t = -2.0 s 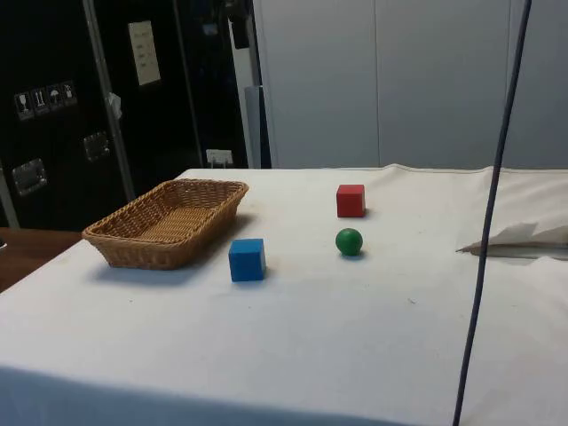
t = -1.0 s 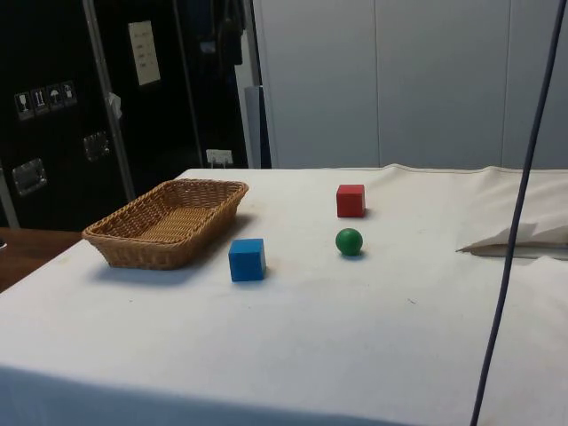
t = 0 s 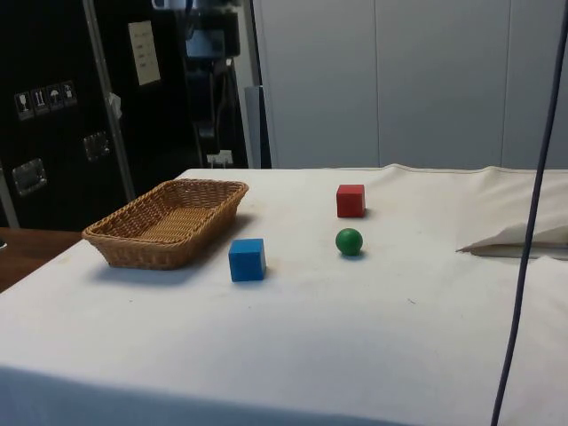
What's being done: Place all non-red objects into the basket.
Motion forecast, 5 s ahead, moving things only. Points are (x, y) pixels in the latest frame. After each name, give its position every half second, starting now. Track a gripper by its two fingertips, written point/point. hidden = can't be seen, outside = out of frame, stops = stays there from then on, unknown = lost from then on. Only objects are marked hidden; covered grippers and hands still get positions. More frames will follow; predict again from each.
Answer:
blue cube: (248, 260) (248, 260) (248, 260) (248, 260) (248, 260) (248, 260) (248, 260) (247, 260) (247, 261) (243, 254) (236, 237)
black two-finger gripper: (209, 145)/(229, 138) (216, 180)/(233, 168) (223, 215)/(238, 199) (229, 243)/(241, 223) (233, 260)/(245, 238) (235, 270)/(247, 247) (235, 272)/(247, 248) (235, 271)/(246, 249) (237, 271)/(245, 253) (234, 263)/(241, 247) (226, 245)/(234, 231)

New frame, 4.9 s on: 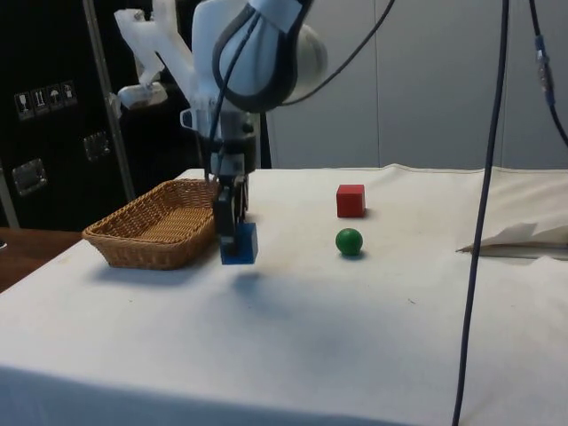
blue cube: (239, 243) (224, 211) (206, 181) (185, 165) (167, 175) (157, 199) (160, 221) (160, 228) stops
black two-finger gripper: (229, 252)/(237, 237) (213, 218)/(223, 206) (195, 187)/(206, 177) (174, 171)/(186, 162) (156, 181)/(169, 172) (146, 207)/(159, 195) (149, 230)/(162, 215) (149, 237)/(163, 220) (147, 234)/(168, 210) (152, 208)/(170, 187) (168, 182)/(184, 166)

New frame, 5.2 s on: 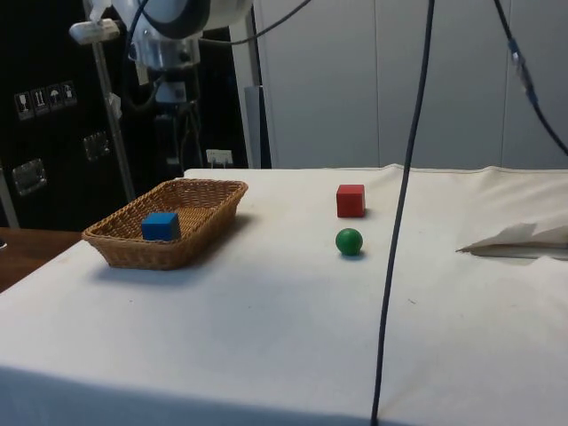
black two-finger gripper: (175, 171)/(190, 157) (201, 150)/(213, 139) (232, 135)/(239, 126) (264, 120)/(265, 114) (294, 132)/(292, 124) (325, 144)/(319, 134) (346, 170)/(338, 157) (353, 200)/(344, 183) (355, 226)/(347, 207) (353, 246)/(345, 225) (352, 253)/(345, 231)

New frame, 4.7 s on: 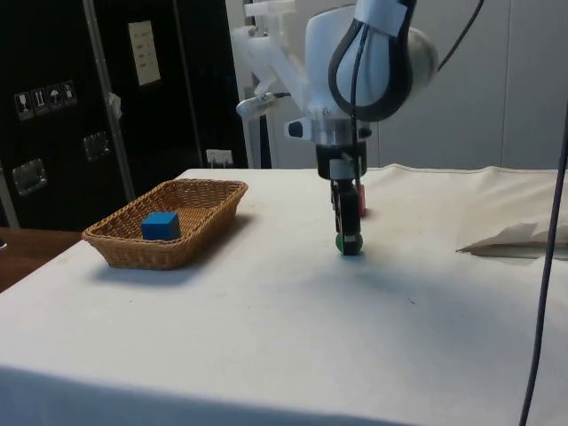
green ball: (349, 241) (349, 241) (349, 241) (348, 241) (346, 235) (335, 212) (318, 186) (291, 166) (263, 146) (236, 131) (211, 148)
black two-finger gripper: (351, 252)/(343, 231) (353, 253)/(345, 232) (355, 253)/(346, 232) (354, 252)/(347, 235) (351, 247)/(346, 234) (340, 223)/(335, 212) (323, 196)/(320, 187) (295, 176)/(294, 168) (267, 156)/(268, 149) (238, 141)/(242, 135) (212, 157)/(217, 150)

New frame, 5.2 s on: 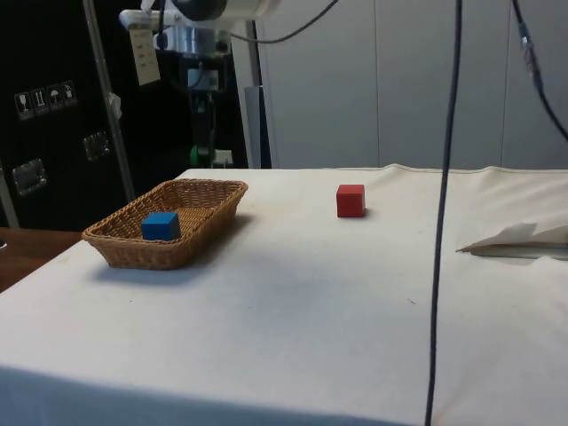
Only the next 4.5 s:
green ball: (202, 156) (195, 179) (198, 192) (201, 204) (204, 217) stops
black two-finger gripper: (203, 166)/(209, 158) (195, 189)/(201, 180) (196, 197)/(201, 185) (196, 204)/(202, 191) (196, 212)/(203, 196) (187, 187)/(199, 173) (183, 159)/(198, 147) (188, 131)/(204, 123) (199, 110)/(215, 105) (207, 98)/(223, 94)

